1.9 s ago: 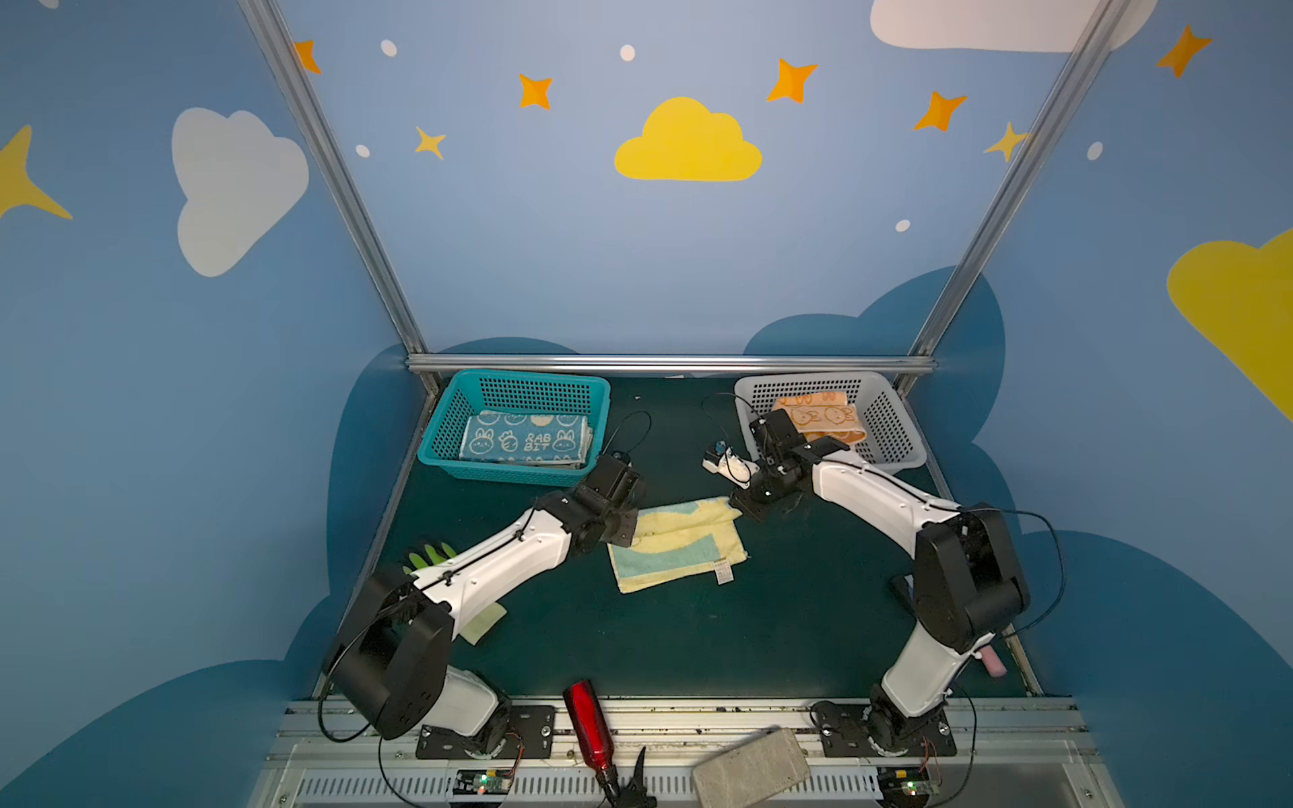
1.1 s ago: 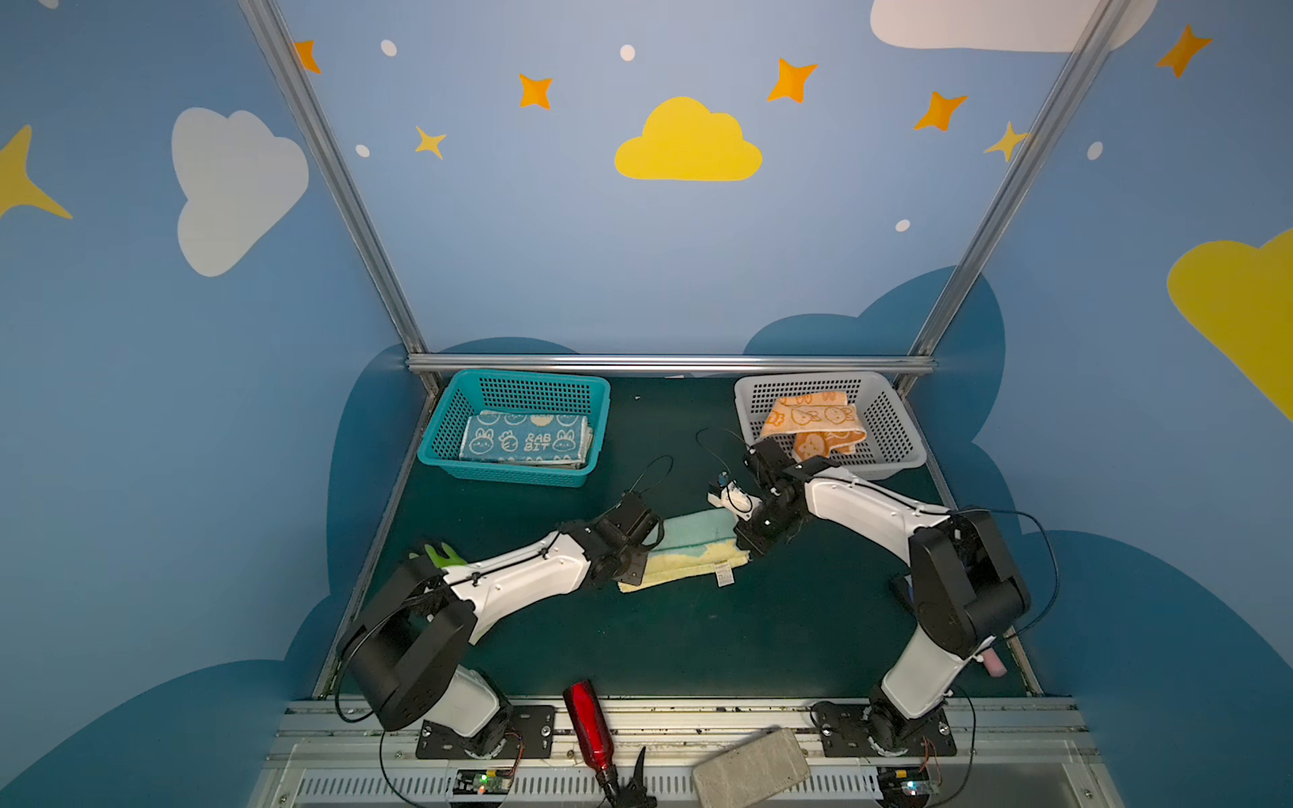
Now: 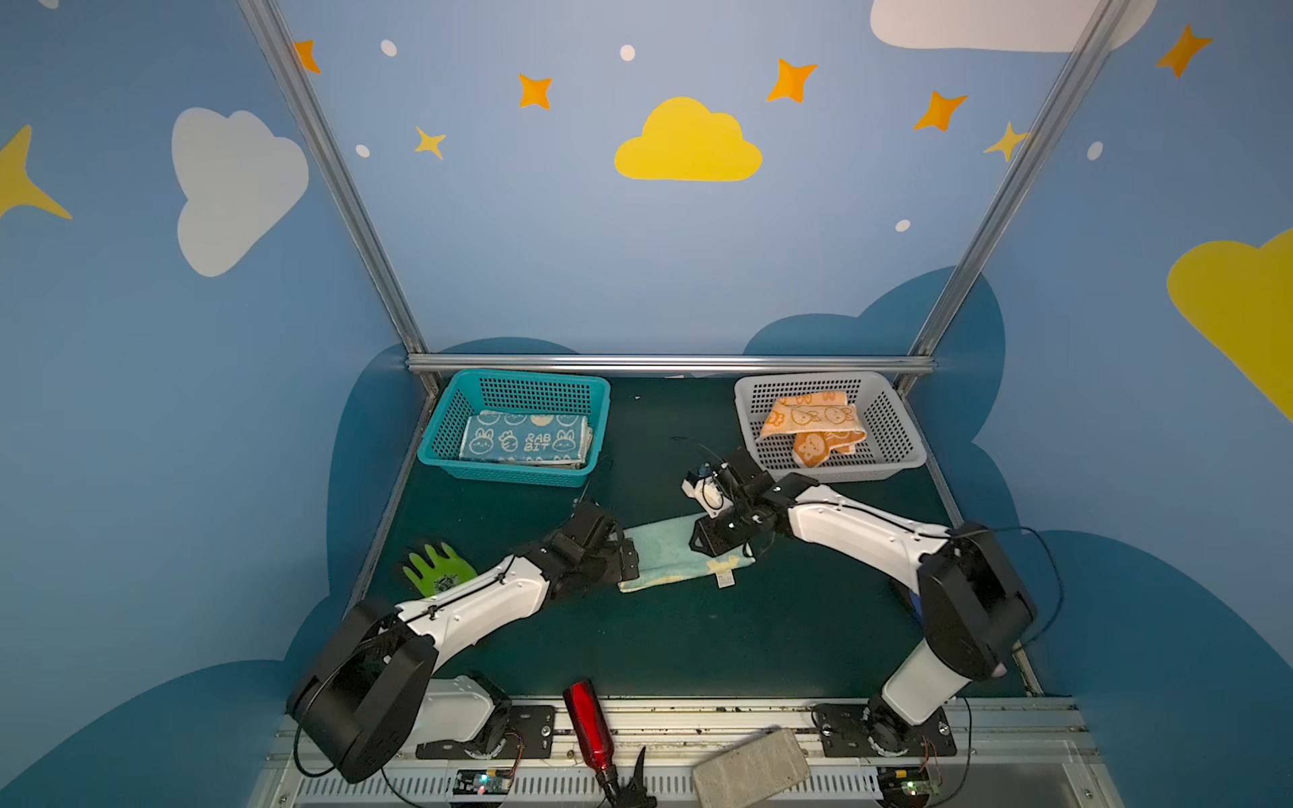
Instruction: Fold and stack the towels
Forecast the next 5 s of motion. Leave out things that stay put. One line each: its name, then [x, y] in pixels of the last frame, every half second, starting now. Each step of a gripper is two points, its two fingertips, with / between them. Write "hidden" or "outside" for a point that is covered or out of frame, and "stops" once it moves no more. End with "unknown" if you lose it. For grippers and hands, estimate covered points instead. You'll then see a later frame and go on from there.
mint and yellow towel: [685, 549] [685, 549] [685, 549] [680, 543] [654, 499] [608, 444] [572, 429] [542, 429] [529, 434] stops
robot's left gripper: [593, 564]/[639, 561] [613, 567]/[651, 558] [638, 556]/[653, 552] [641, 548]/[642, 548] [631, 475]/[632, 475] [582, 415]/[583, 415] [529, 402]/[529, 402] [500, 407]/[500, 407] [462, 406]/[507, 409] [480, 403]/[530, 401] [592, 448]/[637, 460]
robot's right gripper: [692, 546]/[700, 542] [687, 560]/[688, 560] [685, 559]/[685, 559] [685, 557]/[691, 556] [708, 533]/[738, 526] [708, 556]/[738, 547] [708, 558]/[738, 549] [706, 563]/[736, 554] [701, 556]/[735, 545] [709, 534]/[749, 523] [730, 481]/[771, 473]

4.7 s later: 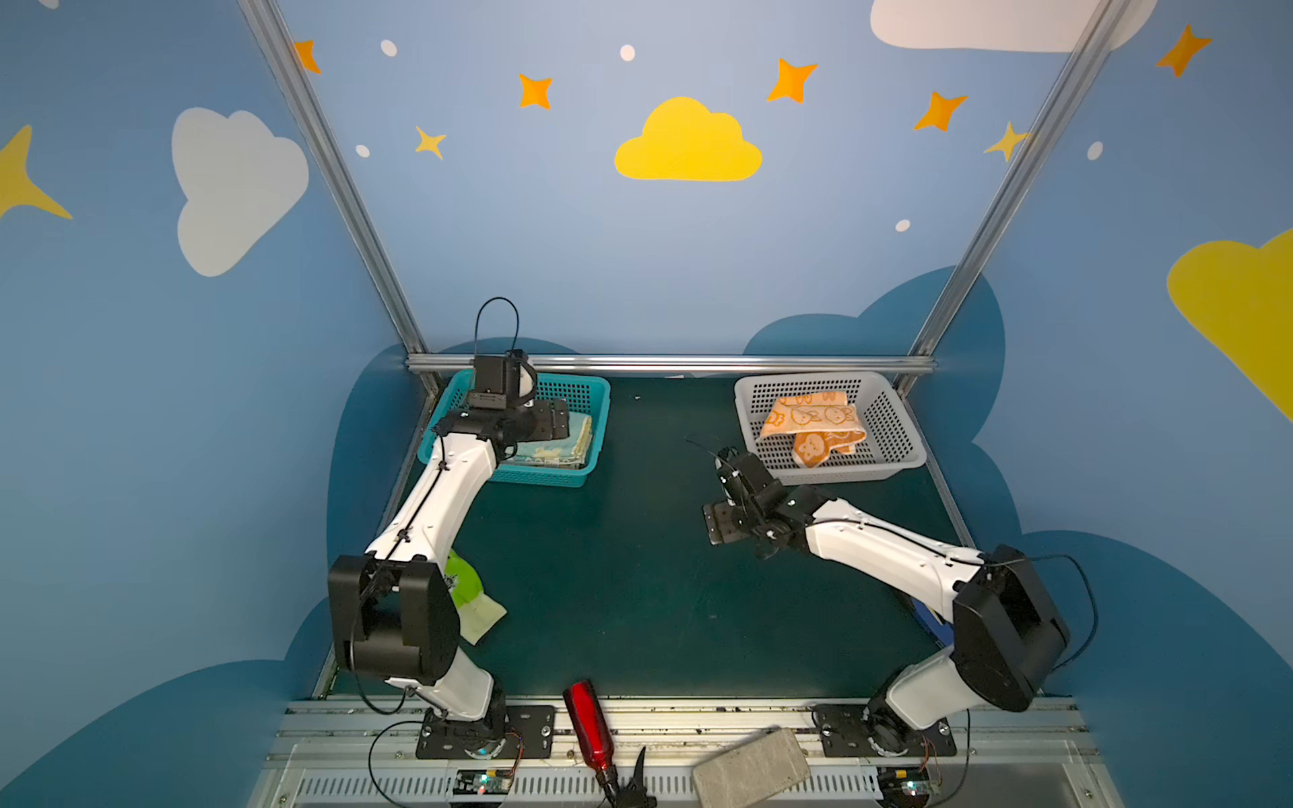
orange patterned towel: [814, 424] [814, 424] [814, 424] [814, 426] [814, 426] [814, 426] [812, 426] [805, 426] [793, 422] [763, 422] [683, 466]
robot's left gripper: [515, 413]/[564, 414] [620, 458]/[663, 475] [641, 479]/[683, 500] [637, 488]/[679, 509] [638, 487]/[679, 508] [637, 487]/[679, 507] [635, 489]/[677, 510] [632, 492]/[674, 513] [627, 491]/[670, 512] [605, 485]/[652, 502] [575, 484]/[627, 497]
robot's right gripper: [710, 518]/[750, 506] [749, 456]/[791, 452] [788, 419]/[826, 424] [785, 410]/[821, 417] [813, 420]/[814, 420] [808, 421]/[840, 430] [838, 410]/[869, 426] [827, 426]/[827, 426] [812, 407]/[812, 408] [775, 395]/[775, 395] [706, 437]/[706, 437]

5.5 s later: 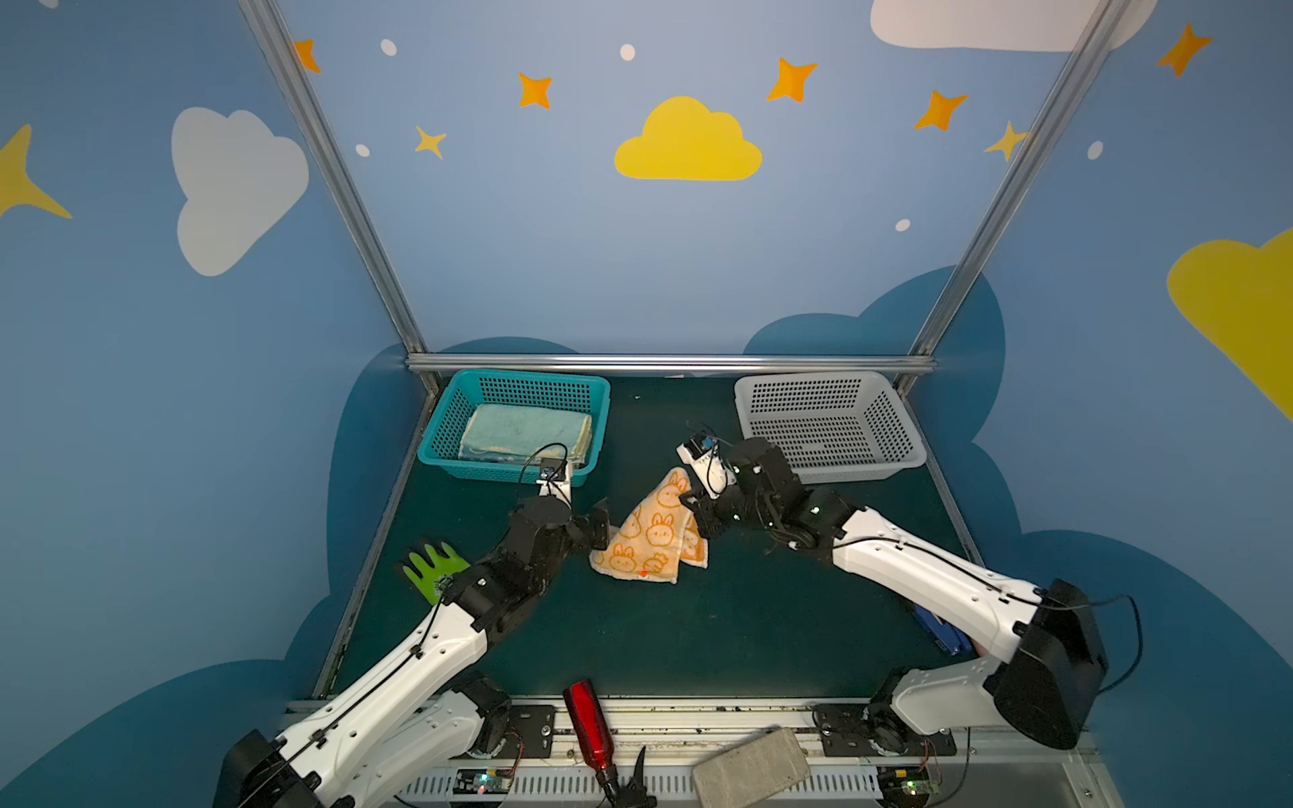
orange patterned towel: [655, 531] [683, 536] [685, 539] [685, 539] [685, 539] [687, 533] [702, 529] [711, 529] [717, 529] stops
robot's left gripper: [554, 493]/[607, 503] [566, 496]/[617, 509] [576, 501]/[624, 513] [569, 497]/[618, 506] [555, 499]/[605, 506] [558, 500]/[607, 511] [594, 511]/[632, 542] [630, 523]/[655, 565] [635, 520]/[653, 559] [639, 531]/[642, 537] [642, 516]/[642, 516]
robot's right gripper: [681, 497]/[682, 497] [729, 513]/[745, 510] [734, 524]/[759, 516] [690, 591]/[703, 567] [683, 583]/[684, 583] [700, 538]/[701, 538] [736, 528]/[736, 528] [735, 529]/[735, 529] [739, 524]/[739, 524] stops

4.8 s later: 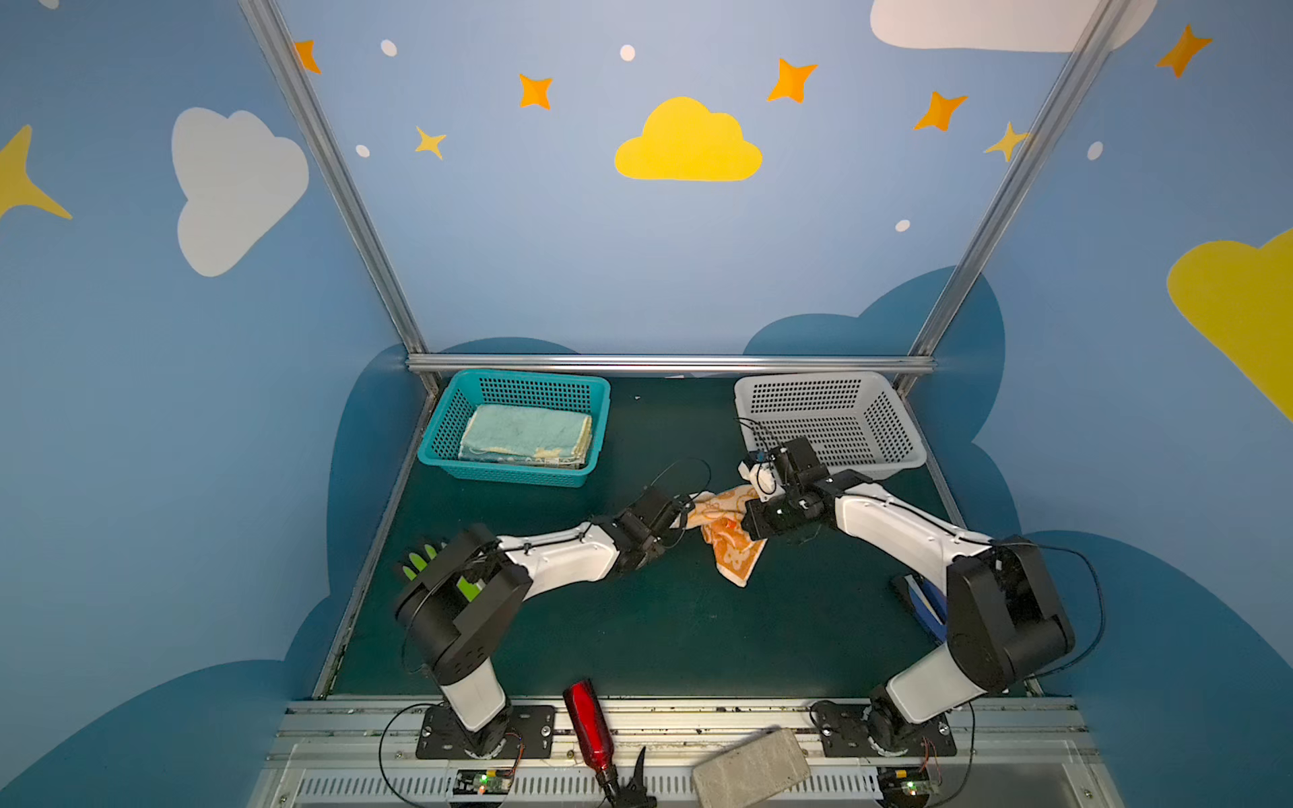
robot's left gripper: [641, 524]/[641, 524] [645, 508]/[646, 509] [656, 495]/[656, 495] [646, 501]/[646, 501] [634, 480]/[634, 480] [638, 487]/[638, 487] [648, 482]/[648, 482] [645, 488]/[645, 488] stops
robot's right gripper: [743, 525]/[743, 525] [740, 538]/[754, 532] [737, 560]/[752, 551] [735, 546]/[751, 537] [717, 513]/[730, 500] [718, 554]/[722, 536] [711, 538]/[716, 524] [732, 508]/[740, 496] [723, 544]/[726, 526] [724, 556]/[726, 537] [728, 532]/[728, 531]

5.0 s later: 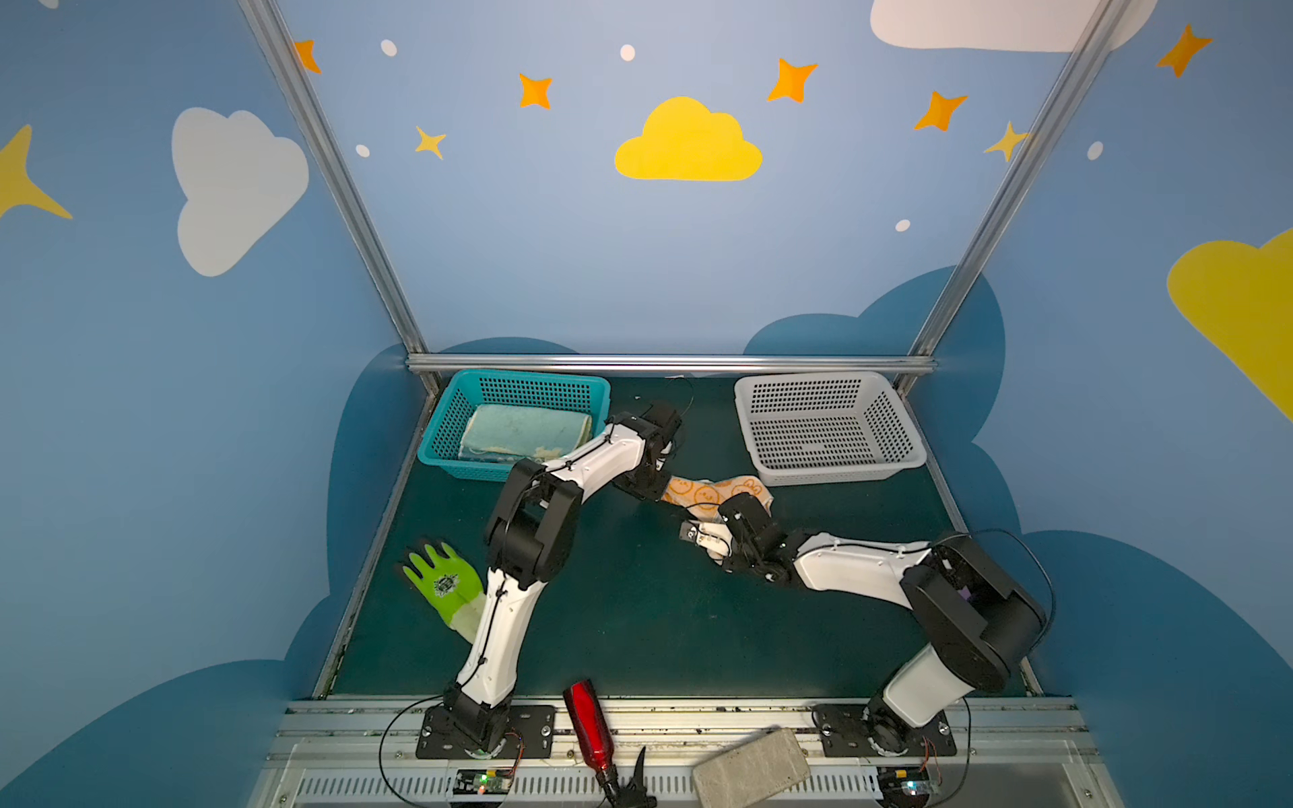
orange patterned towel: [719, 513] [719, 513] [723, 511] [717, 511] [717, 513] [717, 513] [716, 513] [715, 489] [697, 488] [686, 509] [684, 517]
robot's left gripper: [645, 493]/[645, 493] [647, 493]/[647, 493] [660, 459]/[661, 460] [659, 484]/[659, 484] [655, 490]/[655, 490] [654, 489]/[654, 489] [656, 486]/[656, 486] [663, 446]/[663, 446] [655, 432]/[655, 432] [632, 448]/[633, 448] [621, 449]/[621, 450]
robot's right gripper: [727, 534]/[728, 530] [739, 510]/[739, 510] [743, 469]/[743, 468] [722, 554]/[733, 527] [738, 517]/[756, 490] [741, 513]/[754, 494] [749, 504]/[749, 503] [751, 443]/[751, 442] [756, 431]/[757, 431] [766, 455]/[767, 454] [774, 446]/[775, 446]

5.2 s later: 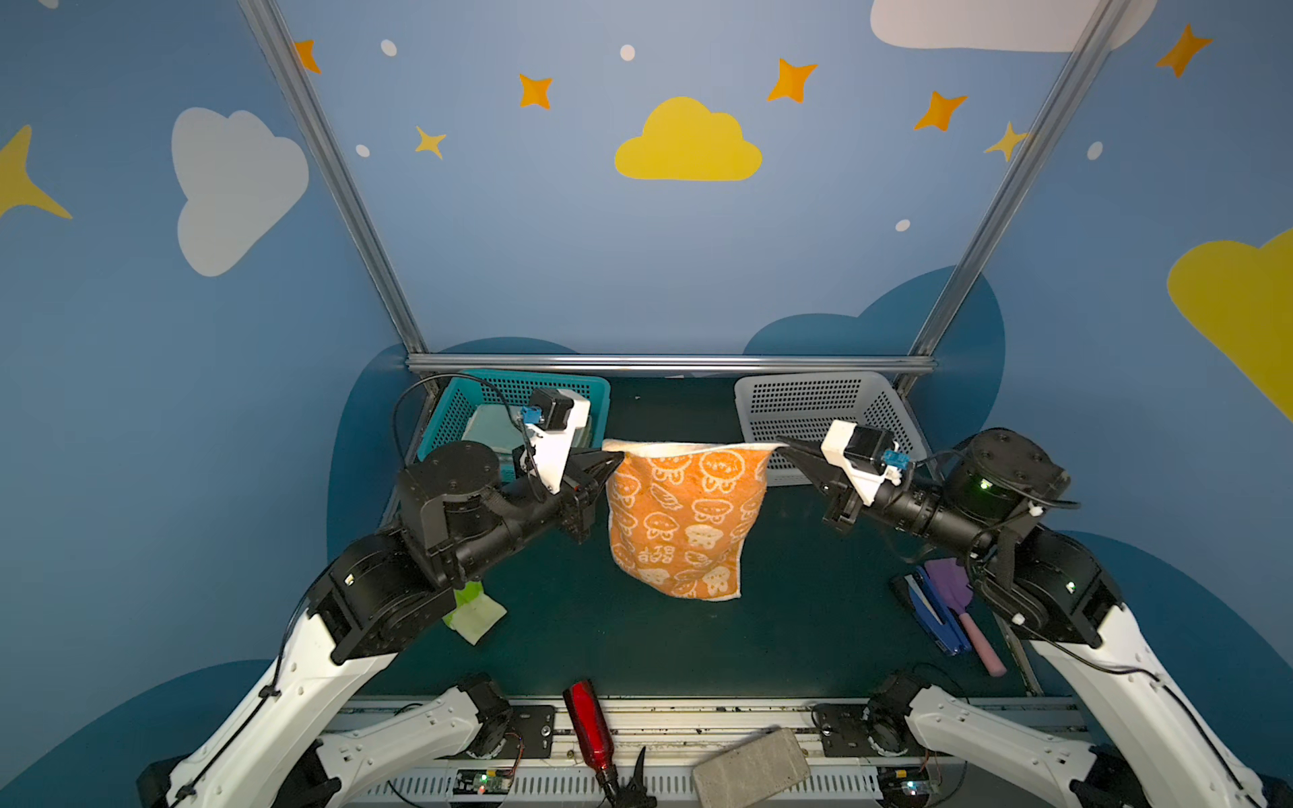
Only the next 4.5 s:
robot's left gripper: [619, 448]/[619, 448] [603, 451]/[603, 451] [636, 430]/[637, 431] [621, 394]/[621, 394] [626, 411]/[626, 411] [616, 434]/[616, 434] [619, 475]/[619, 475] [617, 479]/[617, 479] stops
robot's right gripper: [775, 444]/[776, 444] [773, 450]/[773, 450] [763, 420]/[763, 420] [743, 390]/[743, 390] [729, 411]/[730, 410] [730, 443]/[730, 443] [710, 513]/[718, 502] [679, 525]/[692, 514] [678, 514]/[685, 497] [679, 524]/[681, 507]

